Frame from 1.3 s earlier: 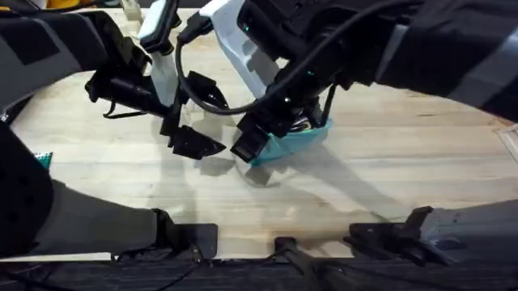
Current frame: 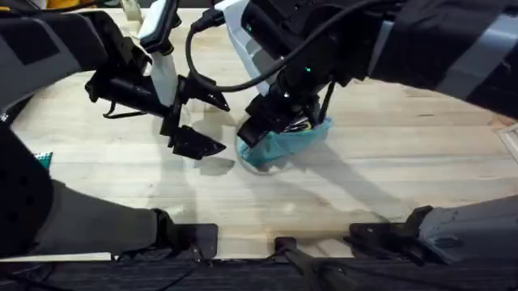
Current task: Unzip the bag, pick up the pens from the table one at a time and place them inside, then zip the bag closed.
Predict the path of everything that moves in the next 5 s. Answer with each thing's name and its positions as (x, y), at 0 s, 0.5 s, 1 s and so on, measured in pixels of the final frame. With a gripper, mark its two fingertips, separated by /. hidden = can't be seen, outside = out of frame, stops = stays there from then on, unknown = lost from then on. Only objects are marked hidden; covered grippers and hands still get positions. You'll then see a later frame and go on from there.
teal zippered pencil bag: (284, 139) (284, 139) (285, 137) (287, 132) (287, 125) stops
robot's left gripper: (229, 109)/(228, 143) (229, 109)/(228, 143) (229, 109)/(228, 143) (231, 105)/(230, 140) (244, 98)/(243, 134) (253, 103)/(253, 132) (256, 116)/(256, 116) stops
robot's right gripper: (253, 136)/(270, 120) (257, 133)/(266, 125) (261, 127)/(262, 127) (265, 113)/(265, 113) (258, 103)/(259, 103) (259, 102)/(259, 102) (264, 99)/(265, 99) (309, 88)/(309, 88) (343, 93)/(343, 93) (343, 107)/(348, 108) (337, 89)/(368, 89)

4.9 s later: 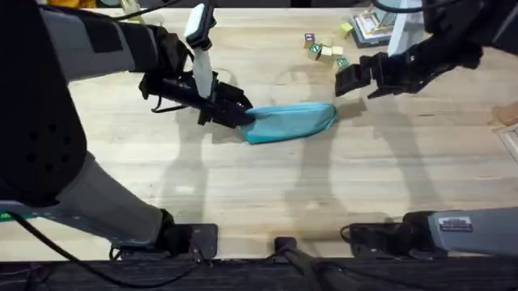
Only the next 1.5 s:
robot's left gripper: (257, 116)/(257, 116) (257, 116)/(257, 116) (257, 101)/(258, 131) (236, 78)/(240, 114)
robot's right gripper: (338, 92)/(369, 94) (339, 80)/(373, 75) (341, 79)/(375, 72) (342, 78)/(377, 71)

